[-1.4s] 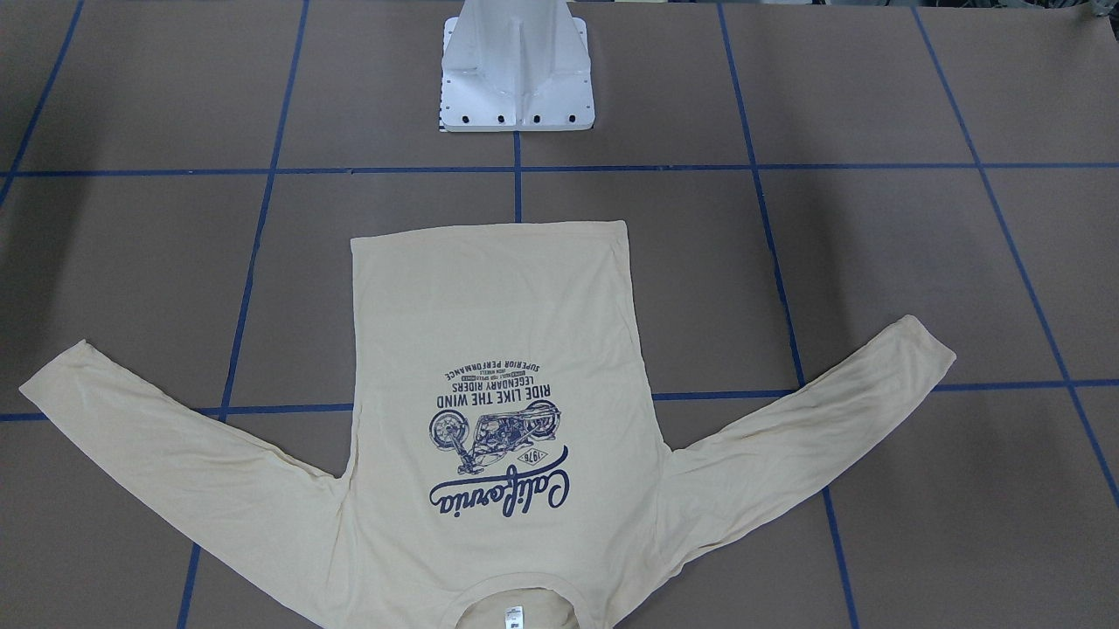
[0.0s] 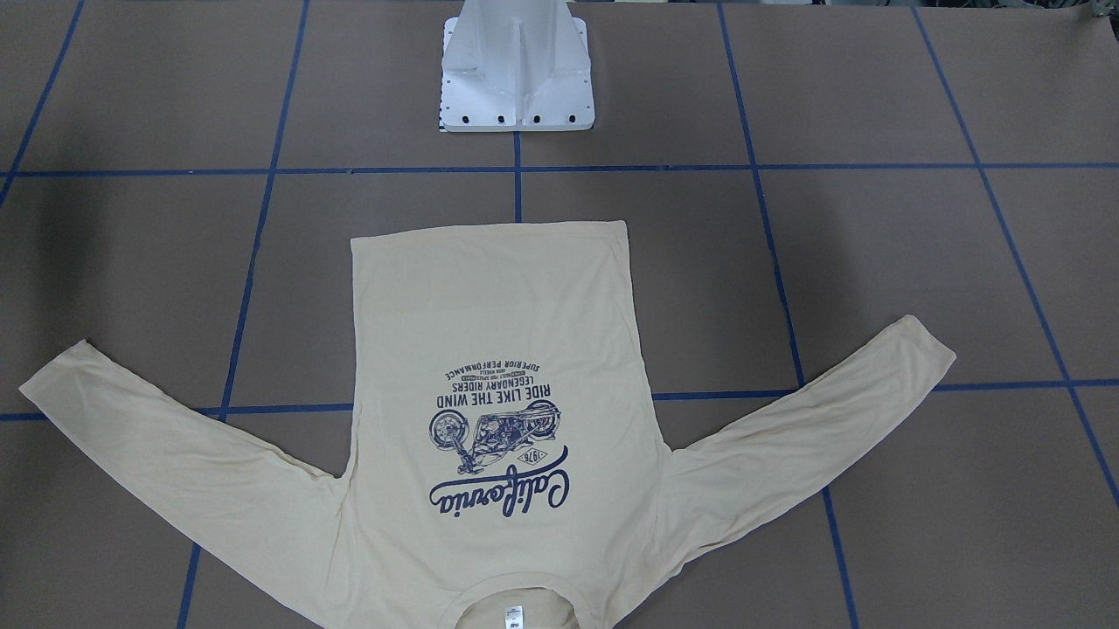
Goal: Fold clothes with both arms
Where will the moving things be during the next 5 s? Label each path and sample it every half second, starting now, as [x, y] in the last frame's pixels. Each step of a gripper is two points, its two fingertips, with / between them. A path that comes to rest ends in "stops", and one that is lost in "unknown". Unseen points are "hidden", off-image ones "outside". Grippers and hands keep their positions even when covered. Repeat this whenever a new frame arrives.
robot's left gripper: outside outside/[1077, 352] outside/[1053, 349] outside/[1052, 350] outside/[1044, 345] stops
robot's right gripper: outside outside [42, 371]/outside [90, 364]/[25, 380] [79, 361]/[13, 373] [79, 363]/[14, 374] [74, 364]/[22, 374] [75, 364]/[23, 373] [78, 365]/[28, 374] [67, 372]/[54, 375] [68, 377]/[67, 378]

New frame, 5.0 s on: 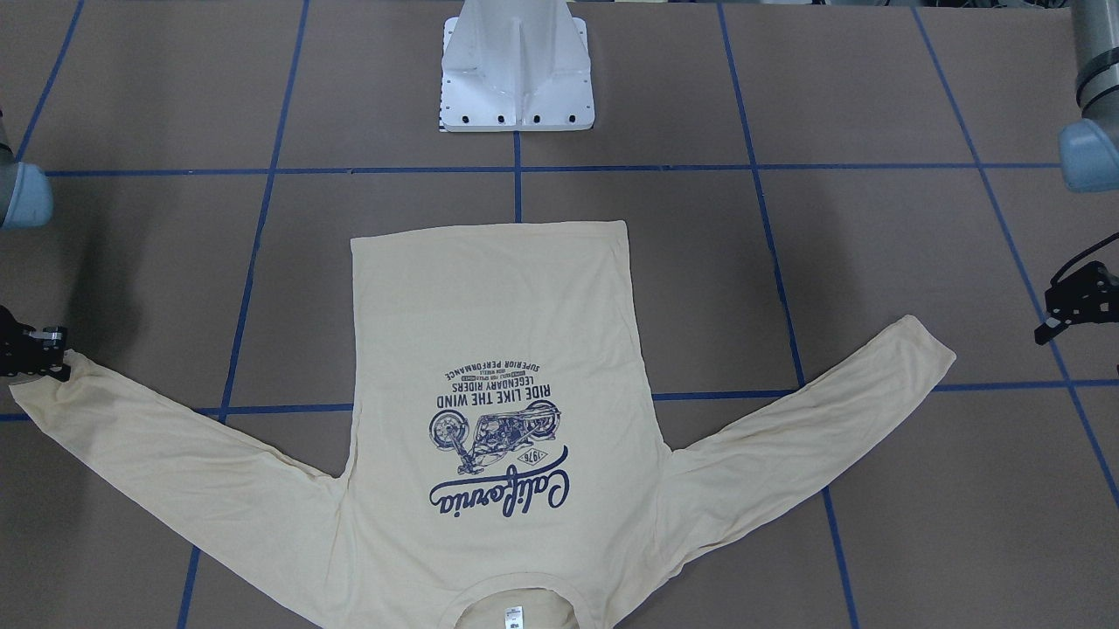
cream long-sleeve printed shirt: [497, 449] [508, 448] [520, 447] [532, 446] [542, 442] stops
robot's left gripper: [1116, 374]/[1040, 341] [1116, 374]/[1040, 341] [1117, 375]/[1041, 342] [1117, 374]/[1042, 343] [1117, 376]/[1043, 345] [1117, 380]/[1043, 351] [1117, 388]/[1042, 359] [1117, 395]/[1043, 366] [1117, 396]/[1042, 367] [1110, 400]/[1035, 378] [1035, 372]/[966, 365]
robot's right gripper: [67, 377]/[66, 377] [106, 395]/[105, 395] [235, 451]/[234, 451] [383, 474]/[382, 474] [555, 471]/[554, 471] [610, 457]/[609, 458] [602, 457]/[601, 458] [617, 456]/[598, 461] [667, 445]/[593, 455] [614, 438]/[535, 444] [493, 400]/[414, 404]

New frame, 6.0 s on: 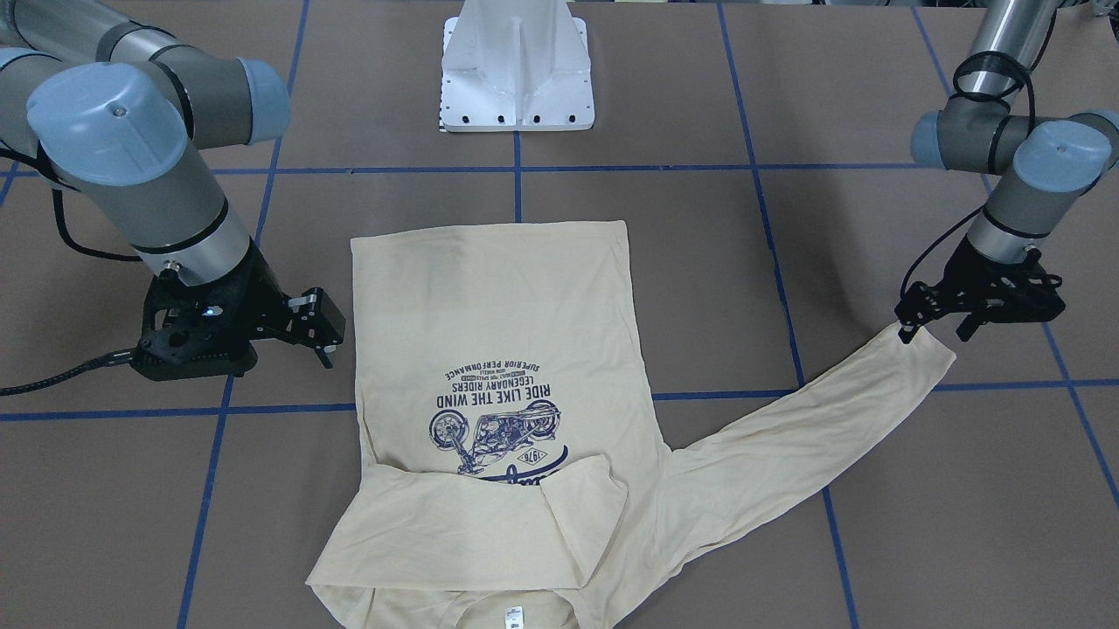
cream long-sleeve printed shirt: [546, 439] [546, 439] [546, 439] [545, 439] [544, 439] [542, 439] [534, 439] [520, 437] [505, 434] stops
robot's left gripper: [959, 339]/[904, 340] [955, 347]/[906, 349] [953, 347]/[911, 348] [942, 349]/[916, 350] [920, 350]/[919, 350] [900, 338]/[900, 338] [873, 366]/[873, 366] [777, 379]/[777, 379] [583, 411]/[583, 411] [453, 451]/[453, 451] [417, 454]/[416, 454]
robot's right gripper: [329, 363]/[248, 372] [327, 364]/[245, 373] [327, 364]/[246, 373] [328, 364]/[246, 373] [326, 365]/[244, 373] [291, 368]/[208, 376] [172, 365]/[86, 377] [58, 350]/outside [29, 336]/outside stops

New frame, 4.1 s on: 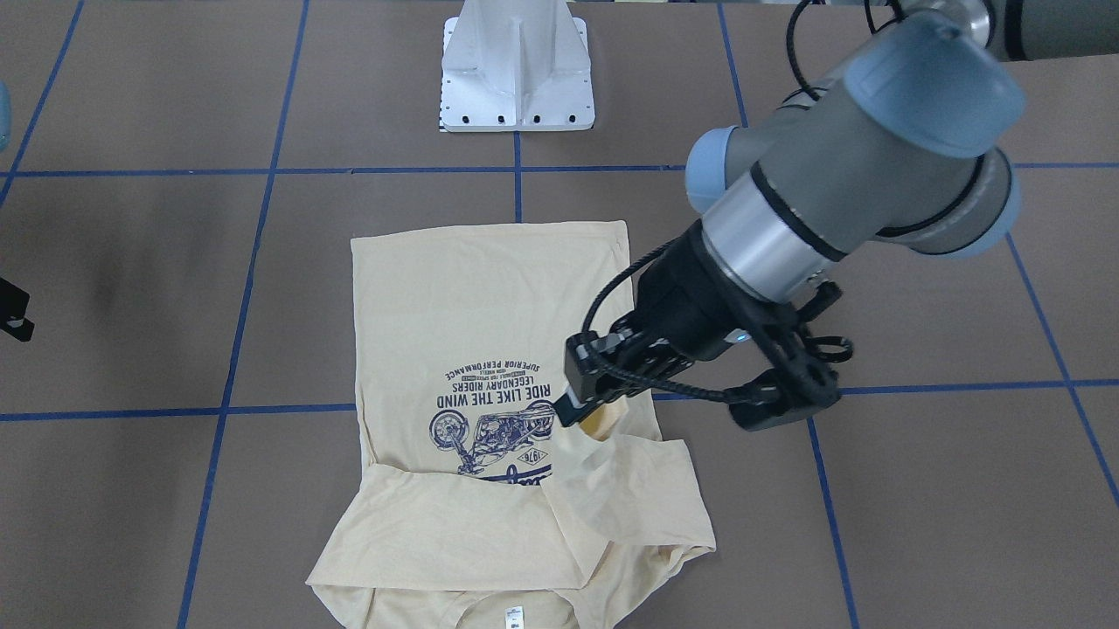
robot's left gripper: [564, 417]/[564, 417] [446, 452]/[446, 452] [414, 454]/[414, 454] [391, 441]/[391, 441] [376, 421]/[336, 413] [405, 422]/[335, 403] [519, 385]/[457, 372] [635, 315]/[580, 305] [691, 252]/[639, 240] stops
robot's right gripper: [28, 335]/outside [27, 334]/outside [30, 336]/outside [33, 338]/outside [44, 336]/outside [65, 326]/outside [105, 298]/[36, 306] [206, 250]/[145, 255] [313, 239]/[259, 244] [374, 242]/[320, 246] [386, 251]/[333, 253]

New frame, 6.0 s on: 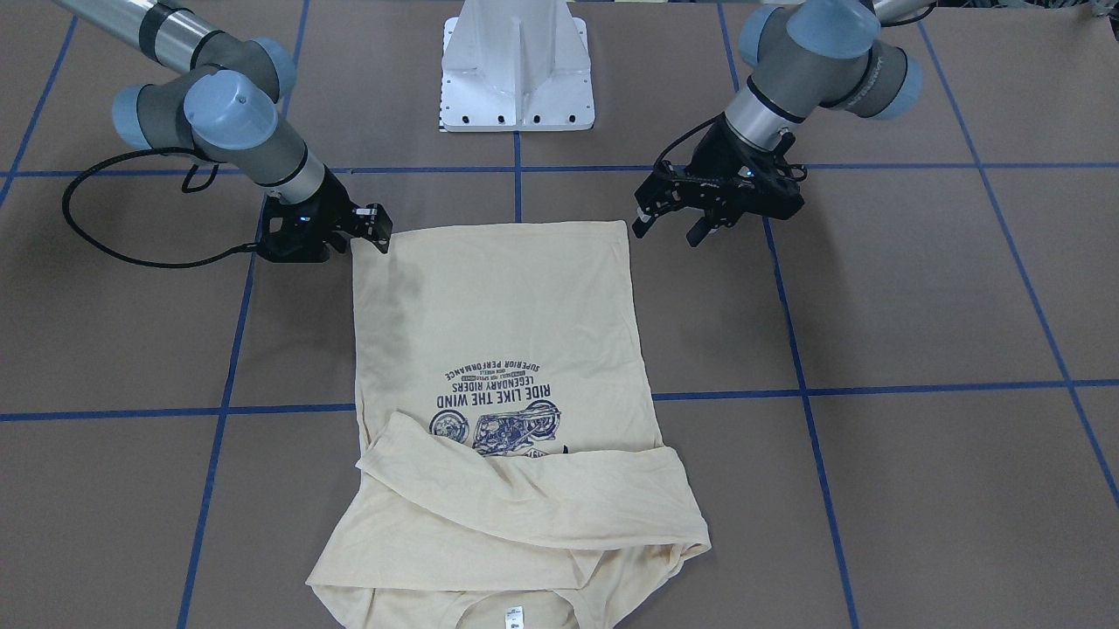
robot's left gripper: [687, 244]/[637, 235] [687, 244]/[637, 235] [687, 245]/[637, 235] [686, 242]/[636, 233] [652, 220]/[602, 217] [631, 218]/[587, 218] [633, 225]/[595, 227] [640, 232]/[603, 235] [636, 231]/[599, 233] [630, 231]/[599, 233] [619, 233]/[604, 234]
robot's right gripper: [387, 250]/[346, 250] [383, 252]/[351, 252] [375, 252]/[362, 252] stops

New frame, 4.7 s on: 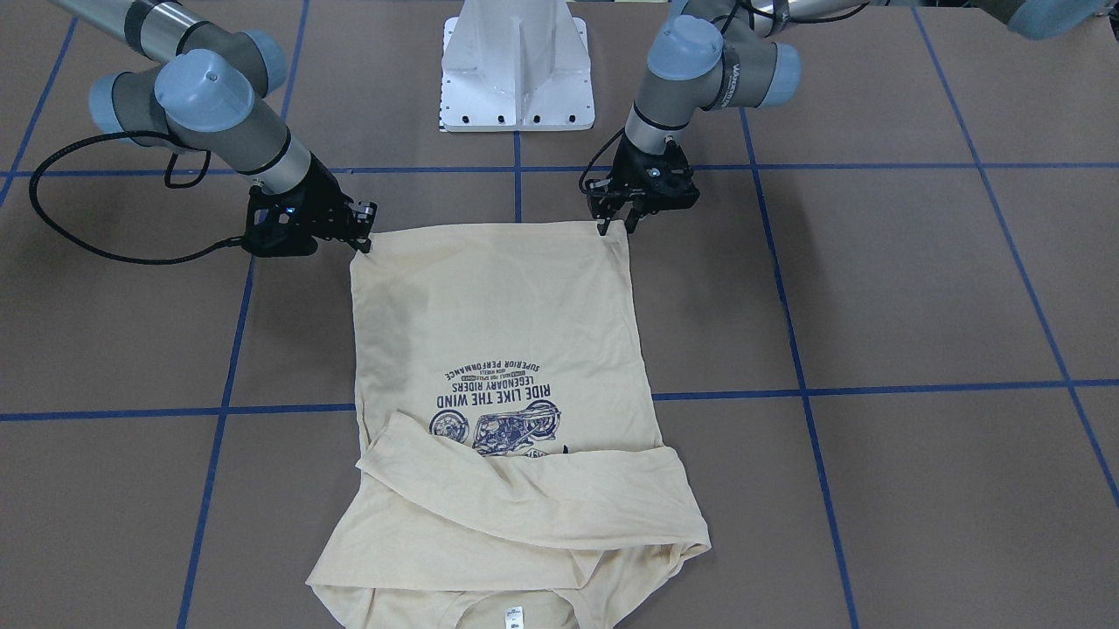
cream long-sleeve printed shirt: [504, 433] [501, 429] [494, 417] [484, 391] [469, 346] [461, 325] [457, 329] [456, 351] [455, 373] [456, 382] [457, 388]
robot's left gripper: [628, 231]/[599, 233] [612, 233]/[607, 233] [604, 218]/[602, 218] [594, 181]/[593, 181] [586, 140]/[585, 140] [574, 116]/[572, 116] [584, 156]/[583, 156] [588, 216]/[587, 216] [590, 246]/[588, 245] [610, 241]/[608, 241] [602, 289]/[600, 289]
robot's right gripper: [368, 250]/[367, 250] [367, 251]/[366, 251] [361, 238]/[360, 238] [342, 189]/[341, 189] [337, 123]/[337, 123] [334, 109]/[333, 109] [328, 191]/[327, 191] [296, 257]/[295, 257] [287, 281]/[285, 281] [286, 308]/[284, 308] [285, 351]/[284, 351]

